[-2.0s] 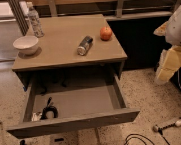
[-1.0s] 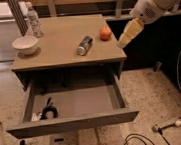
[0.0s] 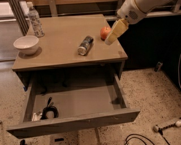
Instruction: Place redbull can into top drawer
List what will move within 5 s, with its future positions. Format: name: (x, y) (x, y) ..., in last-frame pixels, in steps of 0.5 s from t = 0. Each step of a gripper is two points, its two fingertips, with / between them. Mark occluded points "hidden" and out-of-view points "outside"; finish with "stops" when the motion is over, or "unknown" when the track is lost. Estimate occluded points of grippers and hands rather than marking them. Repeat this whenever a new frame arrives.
robot gripper: (118, 12)/(107, 43) (107, 14)/(109, 46) (99, 14)/(109, 46) (92, 12)/(110, 46) (90, 11)/(110, 45) (88, 11)/(110, 46) (83, 12)/(107, 46) (82, 12)/(106, 46) (79, 13)/(104, 45) (75, 14)/(101, 44) (73, 16)/(100, 43)

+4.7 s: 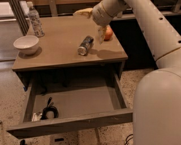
redbull can: (85, 45) (85, 45) (85, 45) (85, 45) (85, 45) (85, 45) (85, 45) (83, 45) (81, 44) (83, 44) (84, 44)
robot gripper: (74, 14)/(100, 44) (73, 17)/(100, 43) (72, 20)/(101, 43) (70, 22)/(98, 44) (68, 25)/(96, 46) (70, 26)/(95, 48) (73, 29)/(95, 49) (76, 33)/(91, 46) (79, 37)/(88, 44) (79, 38)/(89, 43) (81, 38)/(91, 42)

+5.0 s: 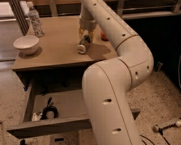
redbull can: (84, 44) (84, 44) (84, 44) (83, 44) (83, 44) (83, 44) (83, 44) (83, 43) (83, 41) (82, 39) (82, 38)
robot gripper: (81, 38)/(91, 42) (81, 38)/(91, 43) (81, 38)/(91, 43) (80, 39)/(91, 44) (80, 39)/(90, 44) (80, 39)/(90, 45) (80, 40)/(90, 45) (80, 39)/(90, 45) (81, 37)/(90, 44) (80, 34)/(89, 42) (80, 33)/(89, 42)

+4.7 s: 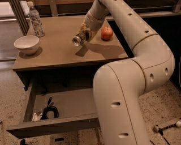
redbull can: (82, 38) (83, 38) (85, 39) (86, 45) (87, 48) (89, 52) (93, 61) (96, 69) (98, 77) (101, 84) (100, 84)
robot gripper: (79, 33)/(88, 42) (80, 33)/(89, 42) (82, 33)/(90, 43) (82, 40)/(92, 50) (83, 42)/(93, 53) (84, 45)/(95, 56) (88, 54)/(100, 65) (90, 62)/(103, 71) (92, 70)/(105, 78) (94, 76)/(107, 83) (94, 76)/(106, 82)

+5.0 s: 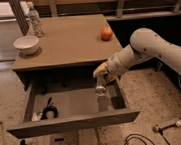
redbull can: (100, 84) (99, 87) (98, 91) (96, 94) (95, 96) (94, 98) (94, 99) (94, 99) (91, 98) (89, 98) (88, 98)
robot gripper: (94, 76)/(106, 82) (92, 80)/(104, 84) (90, 83)/(102, 86) (90, 87)/(101, 90) (88, 89)/(99, 92) (87, 90)/(98, 93) (87, 91)/(98, 94) (87, 91)/(98, 94) (83, 88)/(101, 94) (79, 85)/(104, 94) (79, 83)/(106, 93)

